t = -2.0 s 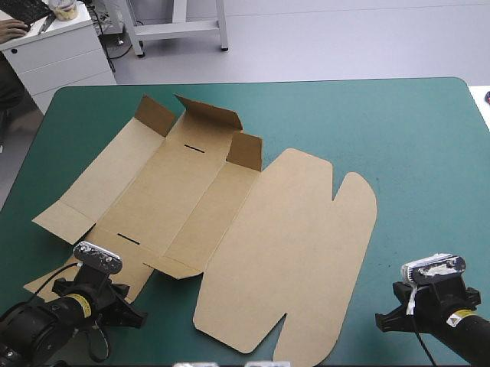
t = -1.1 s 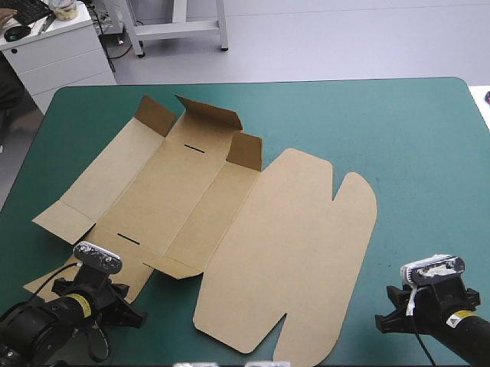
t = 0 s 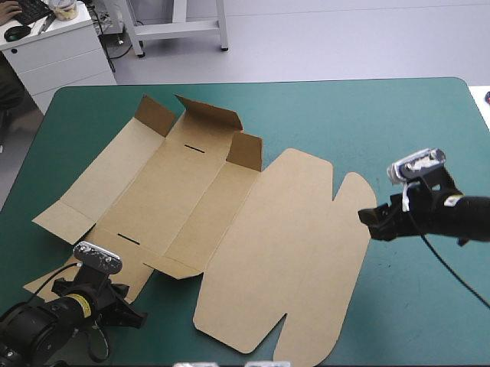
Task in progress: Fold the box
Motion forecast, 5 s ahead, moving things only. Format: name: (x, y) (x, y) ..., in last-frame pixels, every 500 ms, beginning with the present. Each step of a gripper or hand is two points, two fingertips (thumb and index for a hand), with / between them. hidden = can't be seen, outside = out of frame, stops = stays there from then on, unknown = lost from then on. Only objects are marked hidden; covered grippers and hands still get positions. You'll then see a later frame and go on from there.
brown cardboard box: (220, 223) (220, 223) (220, 223) (220, 223) (220, 223) (221, 223) (233, 222) (241, 225) (242, 235) stops
left gripper: (126, 294)/(133, 311) (124, 293)/(131, 310) (124, 293)/(131, 310) (124, 293)/(131, 310) (124, 293)/(131, 310) (124, 292)/(131, 309) (119, 271)/(127, 300) (108, 256)/(116, 289) (103, 262)/(113, 294) stops
right gripper: (362, 220)/(359, 213) (320, 157)/(318, 152) (265, 152)/(263, 147) (251, 156)/(247, 150) (242, 160)/(236, 153) (247, 163)/(244, 151) (257, 154)/(252, 143) (247, 151)/(241, 143) (247, 157)/(242, 151) (268, 134)/(275, 122) (304, 118)/(315, 103)

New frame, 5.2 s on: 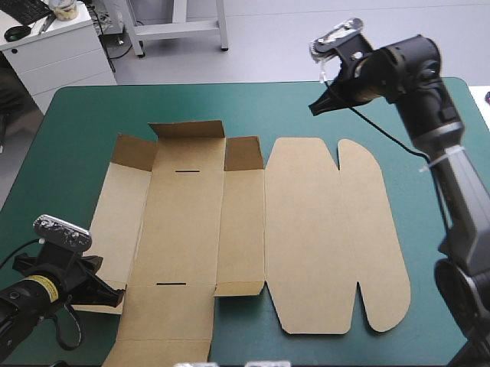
left gripper: (101, 261)/(112, 292) (102, 260)/(113, 291) (104, 256)/(114, 289) (110, 248)/(120, 279) (143, 218)/(151, 243) (151, 203)/(155, 221) (127, 197)/(129, 208) (97, 195)/(99, 203) (102, 213)/(99, 218) (121, 238)/(112, 243) (130, 254)/(121, 257)
right gripper: (317, 112)/(331, 96) (368, 182)/(383, 165) (382, 263)/(396, 240) (388, 299)/(397, 268) (386, 299)/(396, 269) (386, 296)/(396, 265) (386, 294)/(396, 262) (386, 292)/(395, 260) (386, 294)/(395, 260) stops

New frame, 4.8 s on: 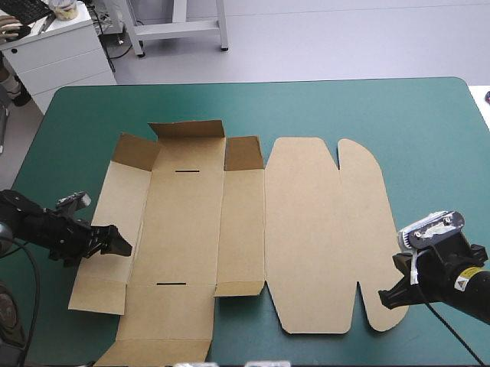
brown cardboard box: (242, 235) (244, 234) (246, 233) (250, 212) (272, 194) (283, 216) (284, 237) (272, 251) (264, 254) (262, 254) (260, 253)
left gripper: (131, 251)/(119, 256) (129, 256)/(123, 258) (127, 256)/(123, 259) (133, 211)/(131, 214) (159, 139)/(157, 142) (205, 134)/(202, 133) (227, 151)/(225, 148) (222, 174)/(221, 169) (218, 176)/(217, 172) (212, 178)/(211, 174) (209, 178)/(208, 174)
right gripper: (387, 297)/(395, 260) (387, 297)/(395, 261) (387, 297)/(396, 261) (395, 290)/(404, 250) (411, 274)/(422, 224) (415, 267)/(429, 218) (415, 263)/(431, 217) (415, 259)/(431, 217) (412, 255)/(428, 216) (392, 200)/(399, 177) (368, 148)/(369, 128)
human hand: (9, 17)/(19, 21) (15, 22)/(28, 24) (15, 21)/(28, 24) (15, 19)/(28, 21) (17, 16)/(32, 19) (19, 15)/(34, 18) (20, 15)/(35, 18) (20, 15)/(35, 18) (20, 15)/(35, 18) (20, 15)/(35, 18) (15, 7)/(28, 10)

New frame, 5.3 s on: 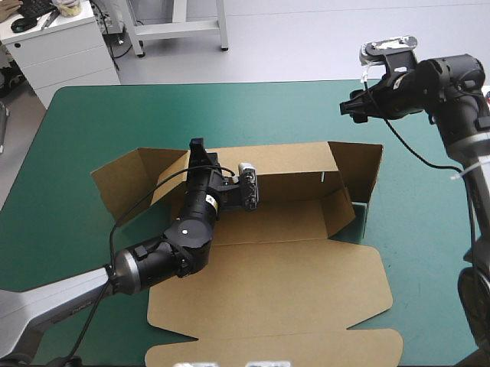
brown cardboard box: (259, 253) (259, 253) (259, 253) (258, 254) (257, 254) (256, 255) (256, 255) (256, 254) (262, 254) (276, 255) (291, 255)
left gripper: (207, 178)/(207, 174) (207, 178)/(207, 174) (207, 178)/(207, 174) (207, 178)/(207, 174) (207, 178)/(207, 174) (207, 178)/(207, 174) (207, 178)/(207, 174) (207, 178)/(206, 174) (213, 182)/(210, 170) (229, 192)/(220, 160) (245, 202)/(230, 150)
right gripper: (353, 119)/(351, 98) (346, 123)/(347, 105) (351, 131)/(352, 117) (355, 154)/(355, 142) (350, 183)/(348, 175) (339, 203)/(336, 196) (325, 207)/(321, 199) (315, 201)/(314, 188) (320, 194)/(325, 178) (323, 189)/(329, 177) (325, 184)/(334, 176)
human hand: (11, 2)/(22, 3) (15, 2)/(26, 4) (15, 2)/(27, 4) (15, 2)/(27, 4) (15, 2)/(27, 4) (14, 2)/(25, 4) (15, 8)/(26, 10) (18, 15)/(31, 18) stops

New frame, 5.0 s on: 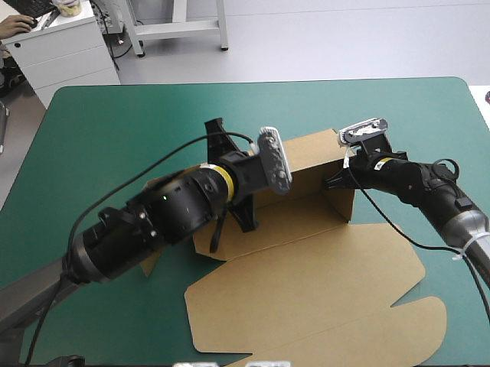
brown cardboard box: (291, 255) (291, 255) (292, 257) (293, 261) (292, 257) (291, 251) (281, 238) (272, 233) stops
left gripper: (245, 202)/(230, 150) (157, 155)/(159, 154) (102, 141)/(113, 173) (96, 179)/(108, 213) (95, 176)/(107, 213) stops
right gripper: (325, 183)/(334, 176) (325, 183)/(334, 176) (327, 185)/(335, 177) (330, 187)/(338, 180) (330, 178)/(339, 172) (322, 166)/(333, 161) (310, 151)/(318, 148) (310, 162)/(310, 153) (325, 154)/(323, 145) (320, 156)/(321, 147) (318, 160)/(324, 154)

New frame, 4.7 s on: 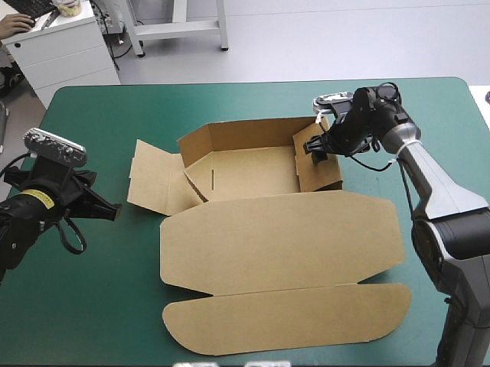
brown cardboard box: (272, 233) (270, 234) (298, 222) (327, 210) (341, 200) (326, 193) (308, 194) (309, 221) (316, 212) (323, 208) (328, 208)
left gripper: (96, 174)/(108, 209) (96, 175)/(108, 210) (94, 176)/(108, 208) (91, 177)/(107, 206) (90, 175)/(109, 197) (120, 184)/(123, 190) (157, 187)/(158, 190) (172, 181)/(173, 185) (199, 177)/(199, 181) (214, 165)/(214, 169) (228, 161)/(228, 165)
right gripper: (314, 161)/(317, 152) (321, 159)/(329, 155) (356, 143)/(364, 140) (392, 126)/(400, 125) (418, 114)/(426, 113) (417, 110)/(426, 109) (410, 109)/(418, 109) (393, 138)/(402, 137) (380, 133)/(390, 132) (368, 129)/(378, 128) (363, 128)/(373, 127)

